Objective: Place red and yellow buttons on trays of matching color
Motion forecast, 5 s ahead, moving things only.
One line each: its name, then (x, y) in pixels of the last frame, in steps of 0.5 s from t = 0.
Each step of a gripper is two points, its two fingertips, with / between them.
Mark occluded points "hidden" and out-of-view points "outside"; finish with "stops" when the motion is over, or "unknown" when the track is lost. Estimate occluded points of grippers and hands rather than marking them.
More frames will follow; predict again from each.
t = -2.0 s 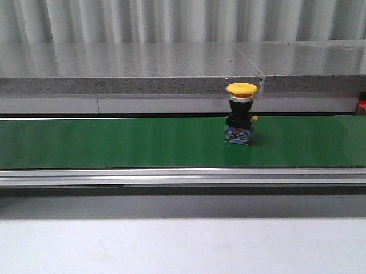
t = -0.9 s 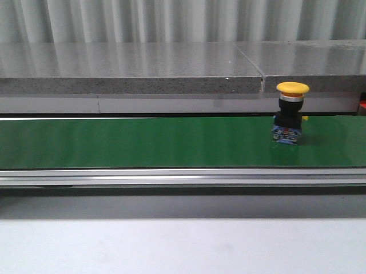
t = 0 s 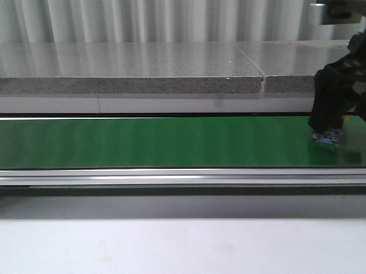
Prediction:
yellow mushroom push button: (331, 113) (343, 115) hidden hidden hidden hidden hidden hidden hidden hidden hidden
black robot gripper: (318, 130)/(364, 120) (333, 126)/(355, 120) outside outside outside outside outside outside outside outside outside

